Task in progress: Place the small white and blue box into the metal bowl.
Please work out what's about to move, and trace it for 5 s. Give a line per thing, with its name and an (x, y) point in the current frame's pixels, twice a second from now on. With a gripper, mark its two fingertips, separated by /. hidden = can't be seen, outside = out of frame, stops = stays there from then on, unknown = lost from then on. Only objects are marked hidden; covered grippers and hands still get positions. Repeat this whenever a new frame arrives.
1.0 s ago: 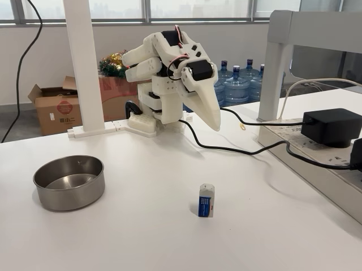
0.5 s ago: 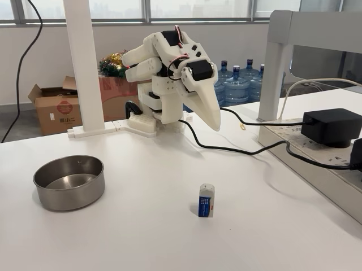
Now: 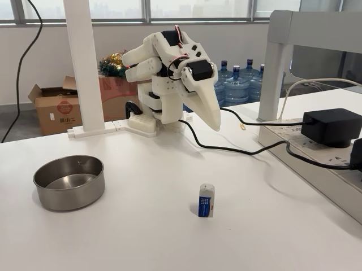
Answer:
gripper: (218, 130)/(219, 130) (218, 130)/(219, 130) (218, 130)/(219, 130) (218, 130)/(219, 130) (213, 124)/(213, 124) (193, 125)/(192, 125) (196, 135)/(195, 135) (193, 148)/(192, 149) (194, 163)/(185, 164) (207, 170)/(174, 173) (219, 184)/(180, 192)

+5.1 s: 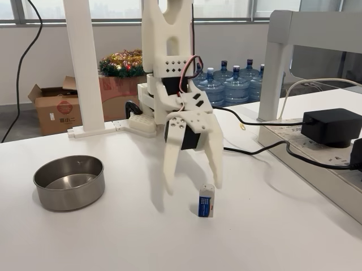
small white and blue box: (206, 200) (206, 200) (207, 200) (206, 196) (178, 181) (113, 148) (85, 161) (81, 184) stops
gripper: (220, 186)/(181, 194) (224, 197)/(184, 205) (224, 202)/(196, 209) (217, 203)/(210, 204) (193, 189)/(186, 190) (110, 145)/(103, 144) (74, 145)/(68, 144) (75, 149)/(62, 146) (130, 140)/(129, 139) (239, 123)/(239, 122) (227, 127)/(227, 127)

